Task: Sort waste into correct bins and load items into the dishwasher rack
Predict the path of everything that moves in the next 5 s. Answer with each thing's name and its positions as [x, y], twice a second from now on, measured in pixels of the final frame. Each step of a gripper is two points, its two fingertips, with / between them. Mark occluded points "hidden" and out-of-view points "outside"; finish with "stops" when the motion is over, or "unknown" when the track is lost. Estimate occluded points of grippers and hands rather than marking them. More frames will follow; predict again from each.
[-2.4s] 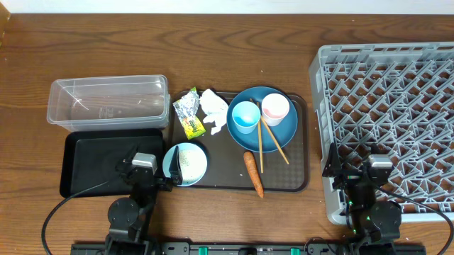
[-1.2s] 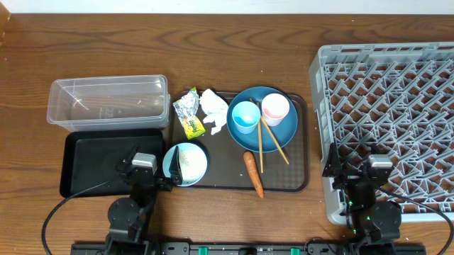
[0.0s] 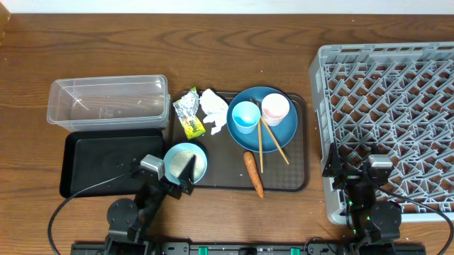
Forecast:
robot's left gripper: [163, 144]/[196, 157] [188, 150]/[211, 173] [174, 155]/[201, 161] [165, 153]/[200, 151] [193, 160]/[197, 159] [200, 156]/[213, 157] [197, 161]/[210, 161] [199, 162]/[211, 162] [198, 164]/[210, 164] [199, 164]/[211, 165] [203, 167]/[205, 167]

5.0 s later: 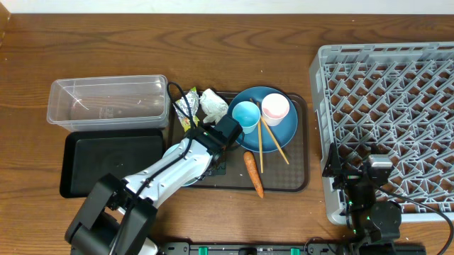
light blue bowl: [183, 164] [170, 161] [158, 157] [145, 157] [133, 160] [123, 158] [115, 153] [106, 151] [100, 152] stops
white rice: hidden hidden [153, 156] [146, 159] [133, 164] [124, 169] [118, 174] [115, 178] stops
robot's left gripper: [203, 167]/[205, 167] [202, 168]/[203, 168] [195, 159]/[196, 159] [161, 152]/[161, 151] [147, 145]/[148, 145] [131, 151]/[131, 150] [117, 146]/[117, 146] [103, 145]/[103, 144] [94, 146]/[94, 146] stops

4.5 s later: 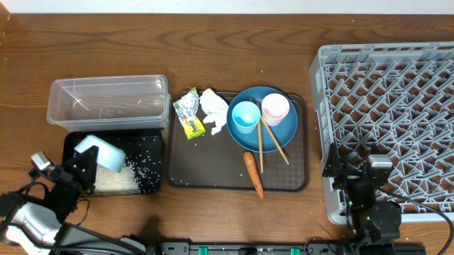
light blue bowl: [100, 153] [98, 152] [104, 154] [103, 154] [125, 153] [147, 152] [170, 152] [182, 156] [188, 161] [186, 163] [186, 164]
robot's left gripper: [96, 147]/[96, 147] [95, 147]/[95, 146] [99, 148]/[99, 148] [99, 148]/[99, 148] [126, 136]/[127, 136] [164, 140]/[165, 140] [187, 153]/[188, 153] [200, 158]/[201, 158] [208, 163]/[209, 163] [201, 165]/[210, 167] [198, 156]/[212, 159]

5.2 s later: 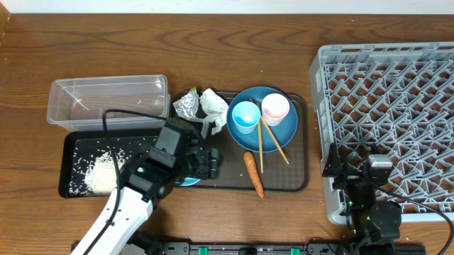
orange carrot: [253, 174] [253, 174] [253, 174] [253, 174] [252, 174] [249, 176] [246, 178] [240, 178] [218, 166] [157, 160] [134, 161]
robot's left gripper: [198, 155]/[222, 158] [229, 162]/[253, 171] [234, 174]/[252, 175] [240, 169]/[258, 167] [241, 170]/[257, 167] [239, 173]/[250, 170] [235, 173]/[248, 170] [238, 172]/[245, 170] [211, 156]/[219, 153] [144, 154]/[149, 147] [118, 163]/[122, 155]

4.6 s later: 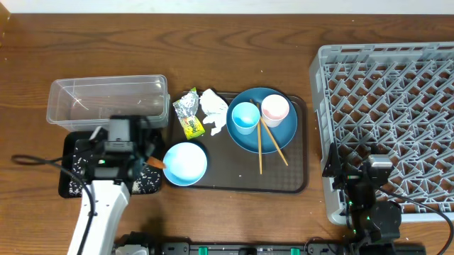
orange carrot: [141, 158] [132, 162] [130, 164] hidden hidden hidden hidden hidden hidden hidden hidden
robot's left gripper: [132, 156]/[136, 148] [117, 163]/[120, 156] [115, 168]/[123, 153] [105, 138]/[122, 125] [146, 129]/[165, 123] [179, 120]/[199, 120] [180, 117]/[199, 117] [179, 117]/[201, 117] [180, 118]/[202, 118] [176, 117]/[197, 116] [176, 121]/[197, 120]

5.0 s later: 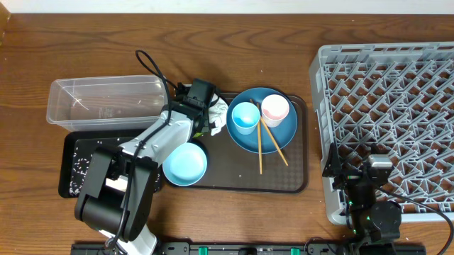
yellow and silver wrapper: [189, 114] [189, 114] [189, 114] [191, 109] [180, 91] [156, 80] [146, 91] [136, 101] [132, 106] stops
robot's left gripper: [176, 121]/[197, 120] [176, 122]/[197, 121] [181, 124]/[195, 123] [186, 122]/[188, 122] [177, 101]/[178, 100] [129, 96]/[130, 95] [121, 106]/[123, 104] [115, 108]/[128, 95] [133, 90]/[159, 73] [191, 100]/[216, 92] [195, 116]/[220, 109]

